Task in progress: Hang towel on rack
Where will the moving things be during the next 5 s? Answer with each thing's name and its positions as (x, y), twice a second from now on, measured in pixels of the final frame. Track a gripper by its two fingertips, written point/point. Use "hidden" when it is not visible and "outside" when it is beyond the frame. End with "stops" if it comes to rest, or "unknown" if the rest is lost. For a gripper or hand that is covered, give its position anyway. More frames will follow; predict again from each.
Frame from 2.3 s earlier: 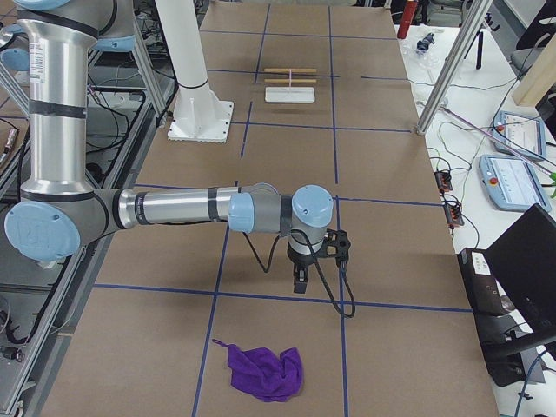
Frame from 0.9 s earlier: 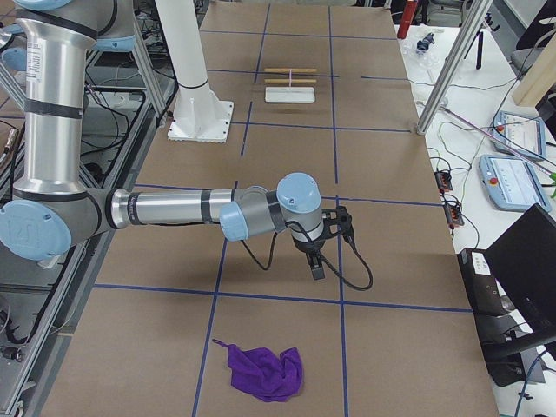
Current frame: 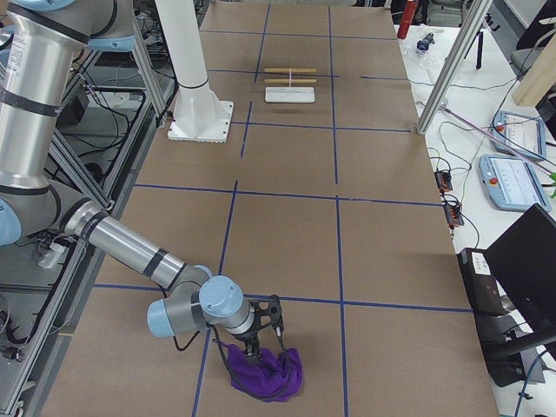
purple towel: (265, 373) (265, 373) (265, 373) (266, 373) (267, 374) (293, 335) (328, 281) (327, 224) (325, 167) (323, 118) (317, 108)
robot's left gripper: outside outside outside outside outside outside outside outside (338, 12)/(335, 15) (336, 40)/(340, 41) (329, 63)/(338, 63)
robot's right gripper: (257, 323)/(261, 354) (243, 339)/(245, 366) (240, 339)/(243, 363) (238, 350)/(239, 362) (244, 355)/(244, 356) (281, 331)/(282, 332) (340, 244)/(341, 245) (361, 160)/(362, 161) (345, 107)/(345, 108) (325, 84)/(325, 84) (312, 70)/(312, 71)

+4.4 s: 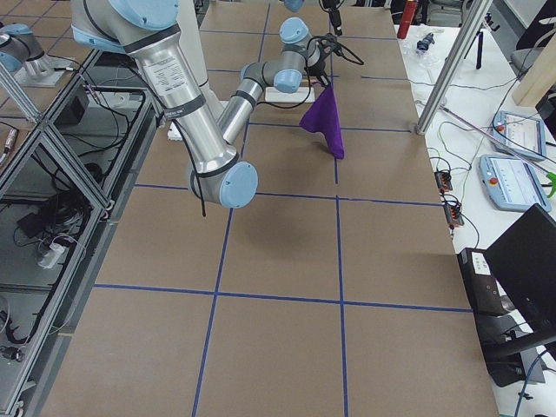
purple towel: (324, 119) (318, 109) (312, 99) (309, 99) (309, 103) (308, 106) (306, 102) (305, 95) (304, 86) stops
robot's left gripper: (337, 36)/(339, 37) (331, 61)/(339, 61) (318, 75)/(327, 75) (311, 81)/(320, 81) (315, 82)/(315, 82) (315, 81)/(315, 81) (310, 72)/(310, 72) (305, 64)/(305, 64) (307, 56)/(307, 56) (308, 55)/(308, 56) (315, 40)/(311, 45)
robot's right gripper: (327, 86)/(328, 86) (313, 72)/(313, 72) (311, 63)/(311, 63) (312, 59)/(312, 60) (313, 59)/(313, 60) (312, 65)/(314, 68) (311, 88)/(320, 101) (321, 133)/(334, 146) (319, 173)/(333, 187) (316, 201)/(328, 217) (311, 226)/(316, 248)

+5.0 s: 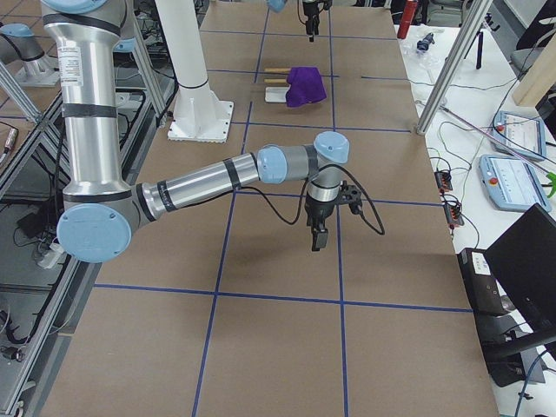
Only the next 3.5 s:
robot's left gripper: (315, 40)/(311, 45) (320, 14)/(316, 22) outside/(310, 4) outside/(303, 0) stops
robot's right gripper: (311, 226)/(316, 248) (290, 254)/(291, 282) (285, 264)/(283, 294) (293, 273)/(289, 303) stops

